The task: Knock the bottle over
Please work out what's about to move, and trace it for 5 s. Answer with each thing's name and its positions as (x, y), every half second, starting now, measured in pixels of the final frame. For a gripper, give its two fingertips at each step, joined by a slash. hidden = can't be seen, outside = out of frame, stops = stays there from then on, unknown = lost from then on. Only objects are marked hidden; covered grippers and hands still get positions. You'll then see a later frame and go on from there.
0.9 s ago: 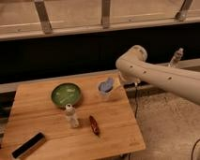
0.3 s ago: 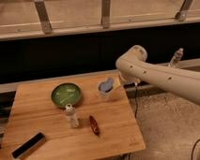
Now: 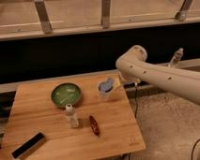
clear plastic bottle: (72, 116) (72, 116) (72, 116) (72, 116) (72, 116) (72, 116) (72, 116) (72, 116) (72, 116) (72, 116) (68, 114)
robot's right gripper: (115, 88)/(135, 81) (115, 88)/(135, 81) (119, 86)/(130, 82) (124, 85)/(125, 84) (107, 90)/(108, 89) (99, 97)/(100, 96) (97, 103)/(98, 102) (93, 118)/(94, 117) (90, 125)/(91, 124) (82, 119)/(83, 118) (71, 113)/(72, 112)

